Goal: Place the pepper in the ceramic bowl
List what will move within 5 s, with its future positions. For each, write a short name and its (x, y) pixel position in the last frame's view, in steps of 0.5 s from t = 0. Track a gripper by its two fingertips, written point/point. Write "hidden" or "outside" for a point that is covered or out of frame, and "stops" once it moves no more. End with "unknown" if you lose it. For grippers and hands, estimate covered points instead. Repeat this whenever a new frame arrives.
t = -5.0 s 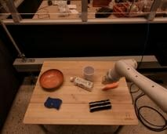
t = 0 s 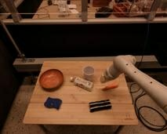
robot's right gripper: (104, 83)/(102, 83) (104, 83)/(102, 83) (103, 83)/(101, 83) (106, 84)/(104, 85) (101, 83)/(99, 83) (106, 84)/(103, 85) (103, 83)/(101, 84) (104, 83)/(101, 84) (105, 84)/(102, 86) (106, 83)/(100, 85) (118, 85)/(103, 81)

